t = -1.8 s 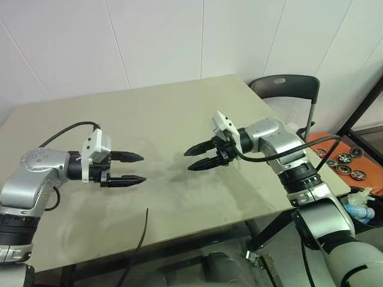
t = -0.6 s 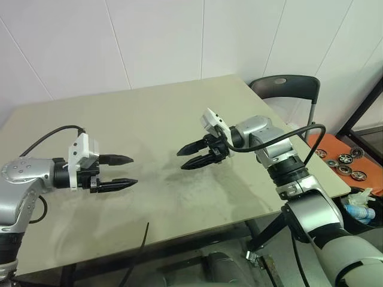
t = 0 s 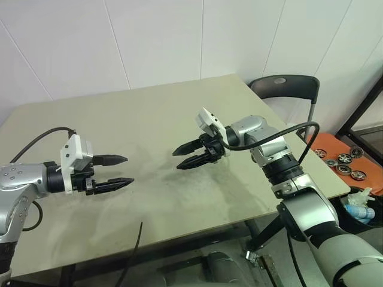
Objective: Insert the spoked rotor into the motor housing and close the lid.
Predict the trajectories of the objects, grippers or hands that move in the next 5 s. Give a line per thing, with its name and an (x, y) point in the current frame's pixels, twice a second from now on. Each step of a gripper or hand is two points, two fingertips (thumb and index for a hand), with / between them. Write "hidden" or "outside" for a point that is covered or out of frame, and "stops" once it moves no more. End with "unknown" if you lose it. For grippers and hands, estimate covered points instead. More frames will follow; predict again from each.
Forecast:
left gripper: (128, 160)/(135, 179) (125, 156)/(132, 176) (124, 157)/(131, 177) (124, 156)/(131, 176) (123, 154)/(132, 174) (123, 155)/(133, 175) (123, 155)/(133, 174) (123, 158)/(133, 177) (120, 157)/(130, 176) (122, 156)/(132, 175) (125, 154)/(134, 172)
hand on the left: outside outside outside outside outside (302, 97)/(295, 95) (144, 138)/(137, 137) (90, 176)/(75, 170) (202, 131)/(186, 134) (245, 104)/(230, 109) (251, 112)/(238, 115)
hand on the right: outside outside outside outside outside (272, 142)/(262, 151) (251, 146)/(239, 155) (253, 148)/(240, 156) (258, 138)/(242, 149) (262, 133)/(246, 144) (264, 130)/(250, 140)

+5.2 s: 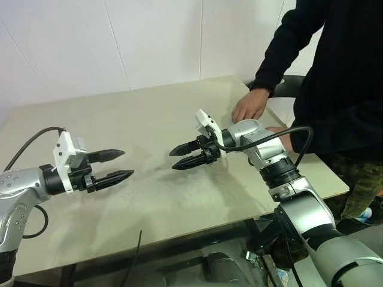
motor housing with attached lid: (249, 130) (248, 131) (251, 132) (257, 133) (266, 133) (273, 133) (277, 133) (279, 134) (278, 134) (275, 135) (278, 132)
spoked rotor: hidden hidden (251, 139) (258, 139) (269, 139) (277, 139) (282, 139) (284, 139) (283, 139) (281, 141) (285, 138)
left gripper: (125, 152)/(134, 171) (123, 153)/(134, 170) (116, 154)/(132, 164) (104, 155)/(121, 158) (89, 158)/(107, 156) (75, 162)/(93, 154) (88, 159)/(105, 152) (97, 154)/(114, 148) (100, 156)/(118, 150) (99, 164)/(119, 160) (105, 163)/(123, 158)
right gripper: (169, 154)/(172, 167) (174, 154)/(174, 167) (180, 156)/(178, 167) (187, 150)/(182, 159) (194, 147)/(187, 154) (199, 145)/(191, 150) (199, 143)/(190, 147) (214, 136)/(203, 139) (240, 126)/(229, 128) (239, 132)/(226, 133) (236, 132)/(223, 134)
hand on the left: (255, 120)/(244, 124) (251, 127)/(243, 132) (256, 131)/(248, 135) (262, 132)/(254, 135) (272, 133)/(264, 137) (280, 134)/(271, 138) (285, 134)/(276, 138) (288, 134)/(279, 139) (287, 133)/(278, 138) (284, 135)/(276, 139) (287, 132)/(279, 135)
hand on the right: (265, 129)/(251, 139) (263, 129)/(250, 138) (261, 132)/(250, 139) (268, 132)/(255, 139) (279, 133)/(266, 141) (287, 132)/(273, 141) (291, 134)/(277, 143) (292, 135)/(280, 145) (292, 133)/(279, 142) (293, 135)/(278, 140) (297, 130)/(278, 141)

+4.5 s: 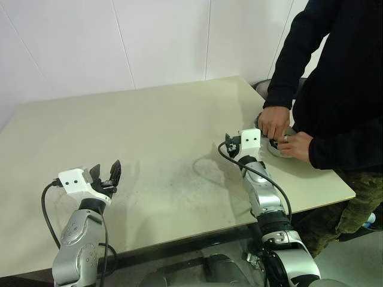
motor housing with attached lid: (275, 135) (278, 132) (281, 130) (282, 115) (278, 106) (277, 103) (279, 112) (277, 121) (262, 138) (264, 142) (265, 144)
spoked rotor: (281, 141) (285, 138) (290, 135) (293, 110) (286, 96) (285, 93) (279, 92) (273, 83) (257, 69) (266, 77) (298, 89)
left gripper: (99, 164)/(119, 160) (105, 163)/(123, 158) (110, 161)/(128, 157) (114, 164)/(132, 160) (101, 164)/(120, 160) (83, 154)/(105, 148) (83, 162)/(105, 156) (82, 170)/(105, 163) (78, 186)/(101, 178) (83, 188)/(106, 180) (80, 169)/(101, 163)
right gripper: (239, 132)/(226, 133) (236, 132)/(223, 134) (233, 133)/(220, 135) (232, 134)/(219, 136) (237, 133)/(224, 136) (247, 122)/(232, 126) (243, 130)/(229, 133) (241, 136)/(228, 140) (241, 145)/(228, 149) (242, 147)/(230, 152) (236, 135)/(223, 139)
hand on the left: (284, 135)/(276, 139) (287, 132)/(279, 135) (290, 130)/(282, 131) (286, 108)/(279, 112) (287, 88)/(272, 105) (285, 81)/(278, 94) (279, 79)/(267, 93) (272, 71)/(258, 85) (267, 63)/(247, 73) (276, 65)/(257, 72) (281, 81)/(275, 90)
hand on the right: (293, 135)/(278, 140) (297, 130)/(278, 141) (300, 126)/(278, 142) (281, 112)/(268, 122) (284, 87)/(266, 116) (285, 81)/(266, 114) (289, 99)/(269, 121) (289, 116)/(270, 131) (269, 136)/(265, 149) (272, 151)/(264, 164) (301, 90)/(281, 97)

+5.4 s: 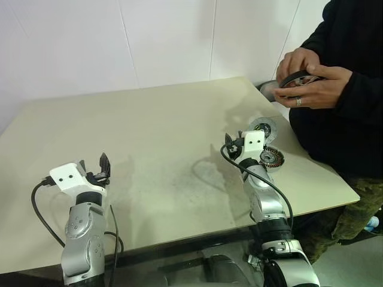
motor housing with attached lid: (266, 144) (267, 145) (267, 144) (267, 144) (267, 144) (267, 144) (267, 144) (266, 143) (251, 120) (163, 162) (161, 166)
spoked rotor: (301, 82) (304, 83) (300, 167) (299, 173) (298, 178) stops
small metal ring: hidden hidden hidden hidden (157, 185) (228, 175) stops
left gripper: (83, 160)/(104, 152) (69, 158)/(92, 151) (82, 149)/(102, 143) (89, 153)/(109, 148) (96, 157)/(116, 152) (98, 149)/(118, 145) (78, 146)/(100, 141) (83, 139)/(104, 135) (99, 143)/(119, 140) (98, 146)/(119, 142) (100, 147)/(119, 143)
right gripper: (239, 131)/(226, 133) (233, 130)/(220, 133) (242, 129)/(228, 132) (247, 132)/(233, 135) (252, 134)/(239, 138) (255, 132)/(242, 134) (248, 132)/(234, 134) (241, 129)/(227, 132) (241, 126)/(227, 129) (238, 130)/(225, 134) (234, 132)/(222, 136)
hand on the left: (308, 70)/(292, 75) (312, 71)/(294, 78) (241, 121)/(242, 126) (206, 146)/(205, 150) (171, 171)/(168, 175) (229, 173)/(226, 176) (245, 145)/(237, 151) (292, 154)/(267, 163) (274, 133)/(250, 132) (188, 176)/(164, 181) (221, 175)/(211, 176)
hand on the right: (308, 68)/(274, 91) (311, 70)/(279, 94) (301, 171)/(281, 173) (296, 176)/(286, 182) (291, 181)/(291, 191) (291, 183)/(293, 194) (290, 185)/(292, 194) (288, 185)/(291, 193) stops

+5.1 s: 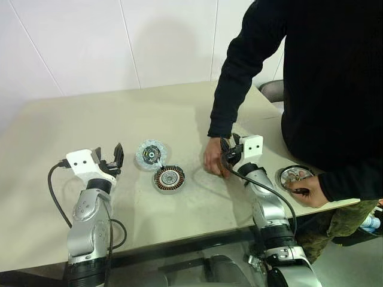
motor housing with attached lid: (161, 166) (161, 166) (161, 166) (165, 165) (174, 162) stops
spoked rotor: (297, 179) (278, 130) (244, 66) (230, 82) (200, 81) (140, 178) stops
left gripper: (100, 147)/(120, 143) (96, 141)/(116, 136) (93, 137)/(113, 133) (91, 139)/(111, 135) (91, 139)/(111, 136) (94, 144)/(114, 142) (58, 163)/(81, 159) (70, 159)/(91, 155) (74, 156)/(95, 152) (76, 156)/(97, 152) (81, 152)/(101, 151)
right gripper: (233, 133)/(221, 137) (232, 125)/(219, 129) (233, 123)/(220, 126) (233, 123)/(220, 126) (233, 124)/(220, 127) (234, 124)/(221, 128) (230, 125)/(217, 129) (228, 124)/(215, 127) (227, 124)/(215, 127) (230, 131)/(218, 136) (234, 140)/(223, 145)
hand on the left: (227, 175)/(221, 175) (237, 113)/(227, 129) (244, 39)/(233, 72) (224, 63)/(218, 91) (203, 65)/(186, 85) (155, 185)/(124, 182) (156, 190)/(123, 187) (161, 173)/(127, 171) (221, 116)/(202, 116) (342, 138)/(332, 142) outside
hand on the right: (287, 185)/(290, 193) (269, 126)/(265, 138) (207, 91)/(195, 97) (160, 168)/(148, 161) (166, 158)/(152, 167) (267, 161)/(259, 168) (275, 168)/(266, 170) (277, 167)/(266, 169) (280, 167)/(269, 169) (290, 167)/(276, 170) outside

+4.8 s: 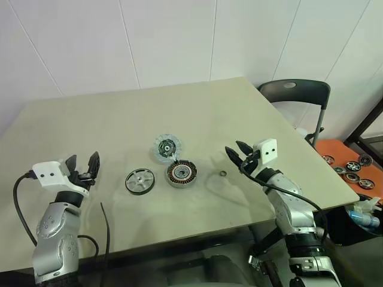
left gripper: (76, 154)/(97, 151) (88, 148)/(108, 149) (115, 165)/(127, 174) (137, 176)/(142, 192) (135, 173)/(141, 189) (133, 170)/(140, 186) (133, 170)/(139, 186) (133, 170)/(139, 186) (133, 171)/(139, 187) (133, 173)/(139, 188) (135, 174)/(141, 190)
right gripper: (236, 141)/(225, 146) (230, 138)/(220, 143) (224, 157)/(221, 167) (219, 172)/(221, 184) (218, 168)/(219, 181) (217, 165)/(218, 177) (217, 164)/(217, 176) (217, 164)/(217, 176) (216, 165)/(216, 177) (214, 165)/(214, 177) (211, 165)/(211, 178)

